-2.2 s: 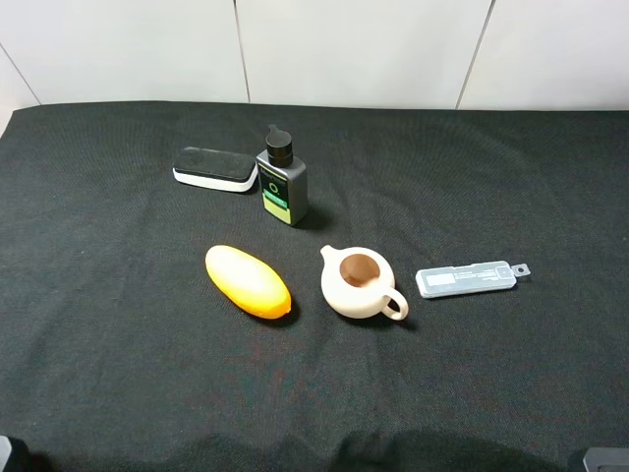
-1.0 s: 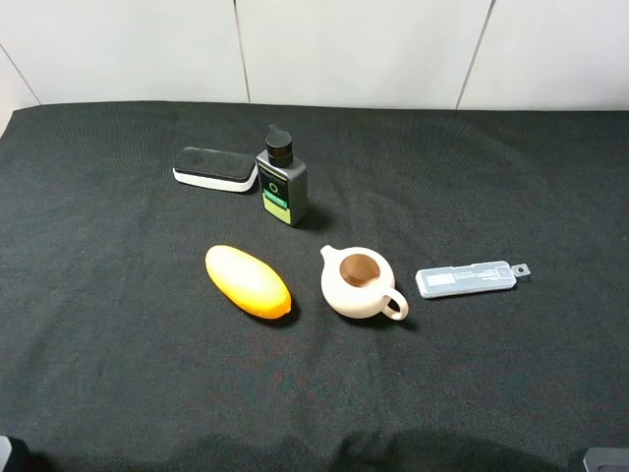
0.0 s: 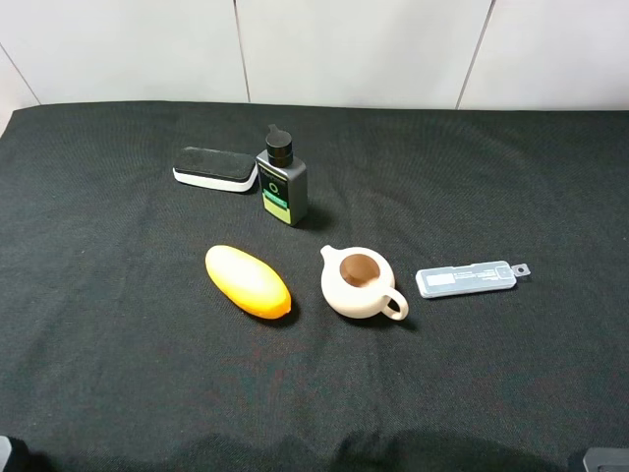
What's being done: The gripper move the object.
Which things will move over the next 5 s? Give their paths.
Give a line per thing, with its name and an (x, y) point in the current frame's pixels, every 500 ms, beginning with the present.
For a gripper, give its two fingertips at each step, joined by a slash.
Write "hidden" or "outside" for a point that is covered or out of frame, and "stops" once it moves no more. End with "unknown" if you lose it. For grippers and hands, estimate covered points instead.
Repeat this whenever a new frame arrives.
black robot gripper: outside outside outside (504, 99)/(583, 83) (411, 112)/(480, 85) (319, 127)/(379, 87) (267, 155)/(321, 107) (248, 170)/(301, 124) (248, 182)/(298, 138) (251, 191)/(298, 150) (262, 192)/(306, 154)

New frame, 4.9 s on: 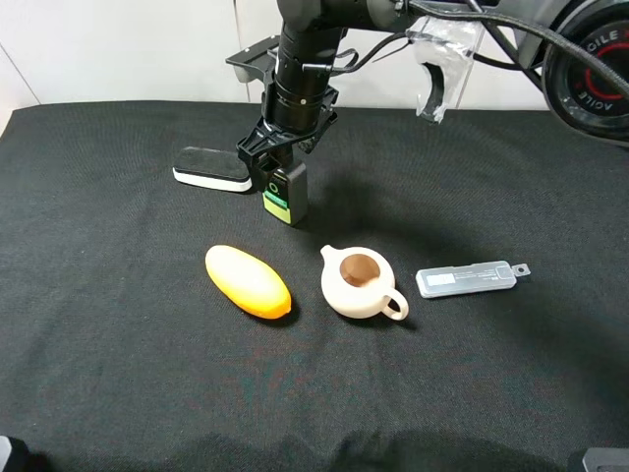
dark pump bottle with green label: (282, 182) (282, 182) (282, 182) (282, 182) (282, 182) (282, 182) (285, 180) (290, 176) (293, 174) (300, 155) (318, 119)
black robot gripper: (261, 191)/(306, 152) (264, 196)/(308, 159) (264, 195)/(307, 158) (267, 199)/(311, 162) (269, 198)/(313, 162) (270, 195)/(314, 159) (274, 192)/(310, 162) (280, 186)/(301, 170) (282, 184)/(303, 168) (289, 165)/(310, 149) (306, 128)/(328, 114)

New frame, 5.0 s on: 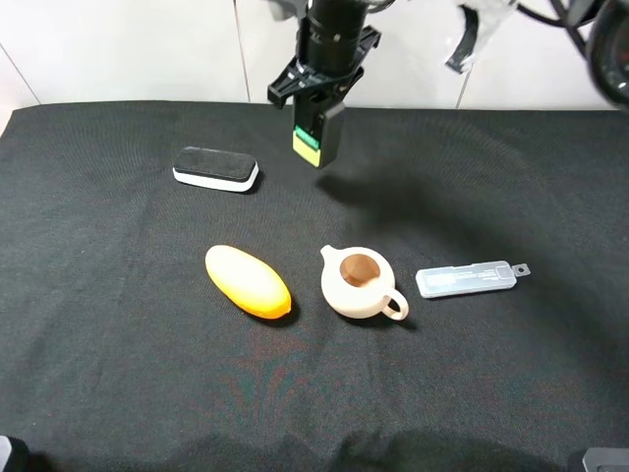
dark pump bottle with green label: (318, 119) (376, 82) (465, 82) (547, 115) (598, 156) (603, 196) (592, 225) (591, 239) (595, 237) (591, 240) (584, 245)
black robot gripper: (306, 128)/(328, 114) (361, 87)/(385, 78) (447, 88)/(473, 82) (524, 119)/(552, 117) (572, 157)/(601, 159) (574, 196)/(602, 202) (562, 224)/(591, 230) (565, 237)/(592, 243) (570, 233)/(598, 240) (567, 237)/(595, 243) (562, 242)/(589, 248)

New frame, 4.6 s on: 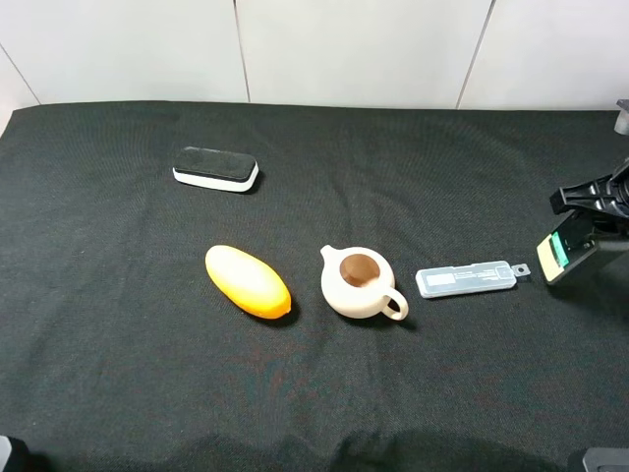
dark pump bottle with green label: (589, 242) (583, 247) (579, 250) stops
black robot gripper: (565, 239)/(593, 245) (560, 244)/(588, 249) (557, 247)/(585, 252) (557, 246)/(585, 252) (554, 246)/(590, 252) (547, 246)/(605, 252) (539, 247)/(619, 253) (542, 238)/(624, 243) (561, 208)/(627, 210) (590, 173)/(627, 174) outside

